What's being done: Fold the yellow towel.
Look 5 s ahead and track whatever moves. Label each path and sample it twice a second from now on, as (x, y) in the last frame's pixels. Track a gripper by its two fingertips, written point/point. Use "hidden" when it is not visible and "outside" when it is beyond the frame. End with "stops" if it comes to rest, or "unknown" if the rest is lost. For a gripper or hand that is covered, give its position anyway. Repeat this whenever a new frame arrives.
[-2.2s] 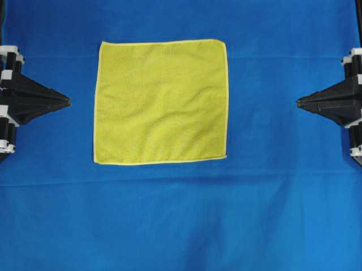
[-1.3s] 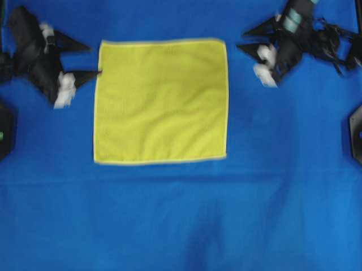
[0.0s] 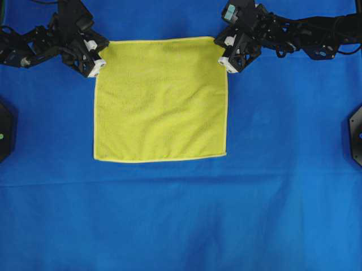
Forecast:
yellow towel: (161, 100) (160, 90) (159, 97) (159, 120) (158, 123) (159, 124) (160, 123) (161, 123) (161, 123) (161, 122) (162, 115)
robot's left gripper: (107, 37)/(110, 40) (105, 22)/(107, 26) (108, 48)/(110, 52) (104, 117)/(104, 121) (103, 139)/(102, 143) (102, 128)/(102, 154) (98, 101)/(100, 133) (98, 79)/(106, 108) (100, 79)/(109, 105) (100, 93)/(102, 98) (103, 87)/(104, 92)
robot's right gripper: (217, 44)/(222, 36) (215, 31)/(221, 22) (213, 48)/(217, 39) (220, 110)/(222, 100) (220, 128)/(221, 118) (219, 140)/(224, 108) (217, 122)/(223, 88) (212, 103)/(222, 74) (212, 101)/(222, 74) (216, 100)/(219, 91) (220, 87)/(223, 77)

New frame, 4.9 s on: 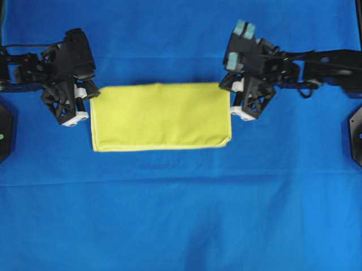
yellow towel: (161, 117) (168, 104) (180, 93) (199, 85) (227, 89) (233, 94) (226, 96) (209, 97) (204, 98) (200, 99) (197, 100)
robot's left gripper: (103, 88)/(104, 93) (99, 87)/(100, 92) (132, 128)/(132, 134) (202, 163)/(201, 169) (244, 166)/(243, 173) (271, 172)/(269, 178) (205, 165)/(204, 171) (195, 163)/(193, 170) (196, 152)/(191, 182) (168, 153)/(161, 185) (119, 103)/(115, 140)
robot's right gripper: (218, 90)/(221, 81) (226, 80)/(229, 69) (222, 38)/(227, 29) (197, 6)/outside (222, 6)/outside (250, 12)/(257, 3) (195, 23)/(200, 15) (193, 24)/(198, 15) (192, 36)/(205, 7) (211, 42)/(225, 10) (260, 65)/(273, 28)

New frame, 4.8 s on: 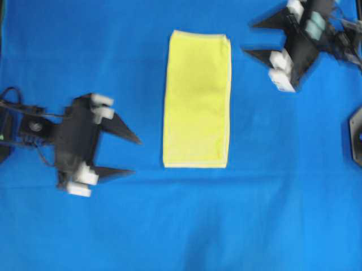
yellow towel: (197, 100) (197, 100) (197, 100) (197, 100) (197, 100) (197, 99) (198, 97) (196, 81) (196, 74) (196, 89) (196, 102)
robot's left gripper: (144, 137)/(135, 173) (92, 81)/(92, 115) (92, 80)/(92, 115) (128, 47)/(135, 78) (164, 21)/(176, 44) (177, 25)/(188, 43) (178, 36)/(180, 40) (175, 11)/(177, 15) (176, 9)/(179, 13) (176, 43)/(177, 49) (174, 105)/(174, 110)
robot's right gripper: (240, 57)/(253, 20) (274, 77)/(286, 43) (273, 78)/(284, 45) (247, 51)/(263, 22) (220, 48)/(236, 23) (218, 47)/(233, 26) (225, 46)/(231, 37) (224, 20)/(231, 13) (225, 14)/(231, 6) (230, 44)/(235, 34) (230, 96)/(234, 86)

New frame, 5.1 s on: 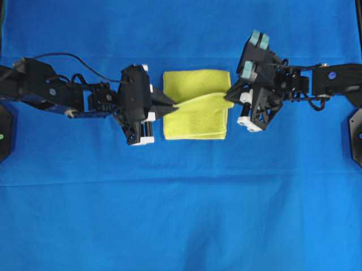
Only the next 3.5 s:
robot's left gripper: (173, 110)/(173, 116) (173, 119)/(173, 124) (175, 109)/(175, 135) (165, 108)/(164, 136) (116, 99)/(115, 130) (61, 101)/(58, 130) stops
robot's right gripper: (229, 101)/(232, 91) (222, 112)/(225, 102) (217, 130)/(225, 101) (228, 124)/(235, 92) (281, 111)/(285, 74) (307, 120)/(308, 84) (304, 115)/(307, 81) (304, 115)/(307, 81)

